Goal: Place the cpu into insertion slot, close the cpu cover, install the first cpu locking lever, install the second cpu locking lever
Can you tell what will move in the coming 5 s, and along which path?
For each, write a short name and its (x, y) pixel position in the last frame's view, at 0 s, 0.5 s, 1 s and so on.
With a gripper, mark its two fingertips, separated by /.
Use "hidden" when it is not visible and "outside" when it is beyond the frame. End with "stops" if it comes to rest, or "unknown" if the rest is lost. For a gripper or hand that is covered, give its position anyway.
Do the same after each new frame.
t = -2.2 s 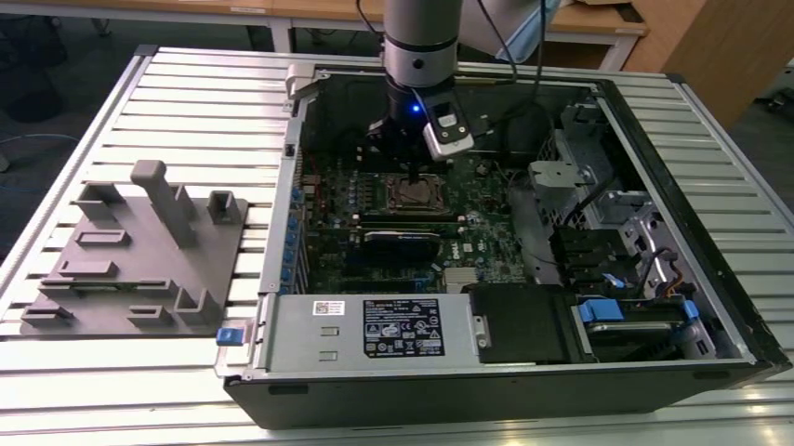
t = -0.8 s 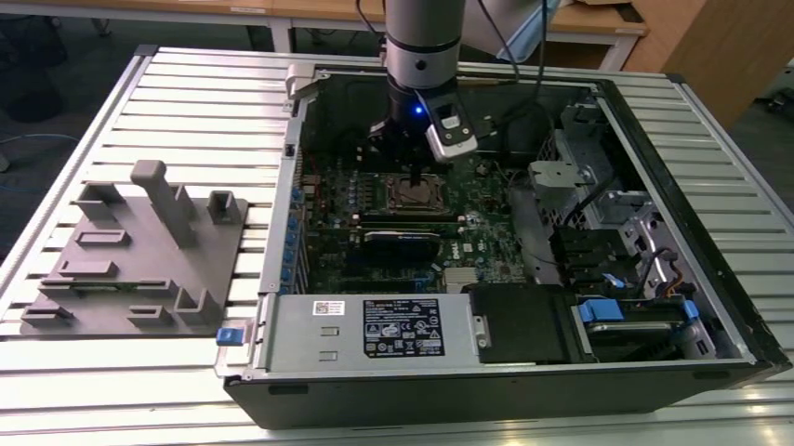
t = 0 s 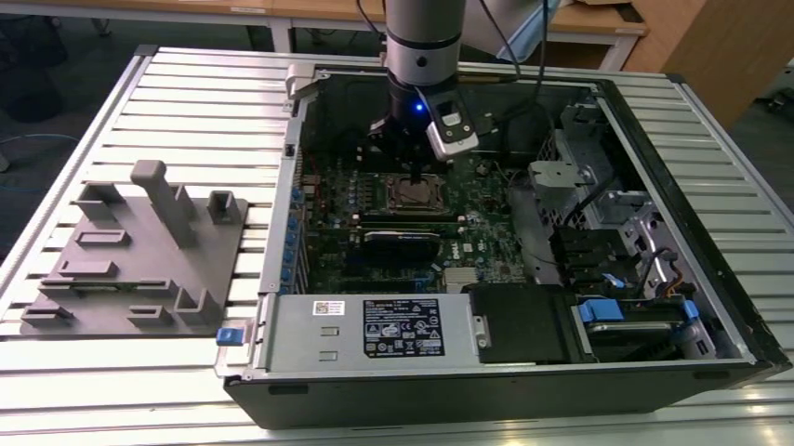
gripper: (416, 188)/(416, 188) (416, 187)/(416, 187) (416, 187)/(416, 187) (417, 185)/(417, 185) (417, 184)/(417, 184) (417, 184)/(417, 184) (417, 187)/(417, 187) (418, 192)/(418, 192) (419, 197)/(419, 197) (419, 200)/(419, 200) (420, 204)/(419, 204)

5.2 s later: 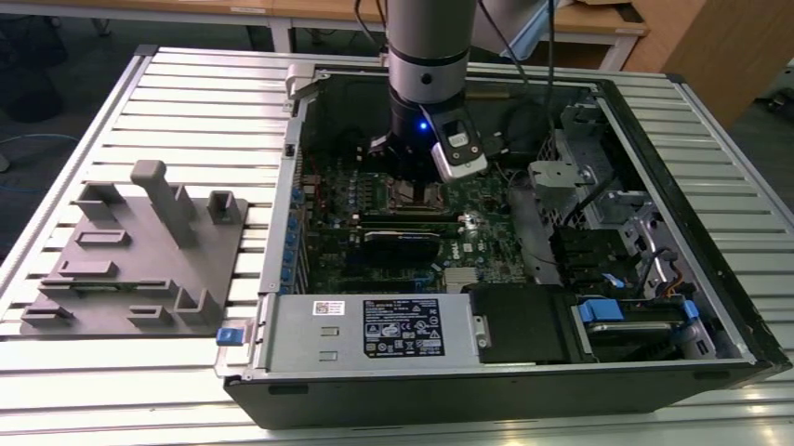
gripper: (420, 206)/(419, 205) (419, 208)/(419, 208) (418, 208)/(418, 208) (416, 208)/(416, 208) (415, 209)/(415, 209) (414, 209)/(414, 209) (409, 210)/(409, 210) (405, 212)/(405, 212) (405, 213)/(405, 213) (403, 214)/(403, 214) (399, 215)/(398, 215)

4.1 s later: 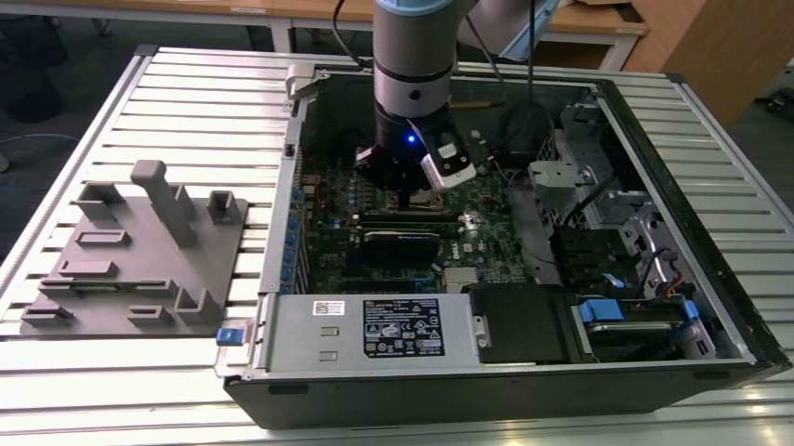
gripper: (405, 213)/(405, 213) (402, 214)/(402, 214) (398, 216)/(398, 216) (397, 219)/(397, 219) (397, 218)/(397, 218) (394, 217)/(394, 217) (391, 218)/(391, 218) stops

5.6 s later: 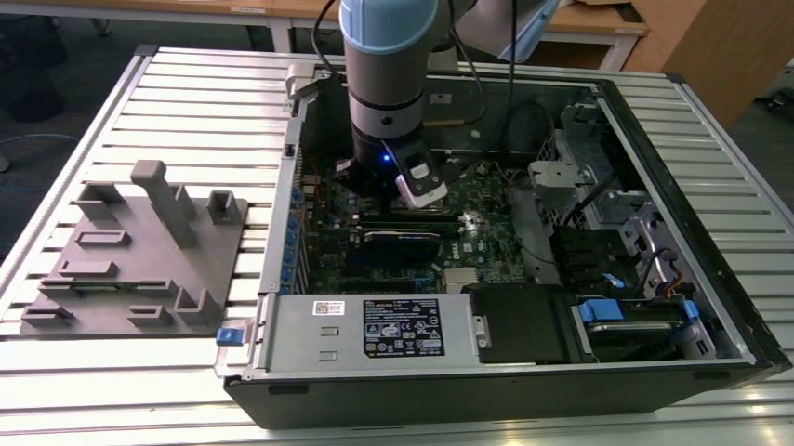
gripper: (387, 217)/(386, 217) (385, 217)/(385, 217) (385, 215)/(385, 215) (385, 210)/(385, 210) (386, 205)/(385, 205) (386, 205)/(386, 205) (391, 205)/(391, 205) (402, 205)/(402, 205) (412, 205)/(412, 205) stops

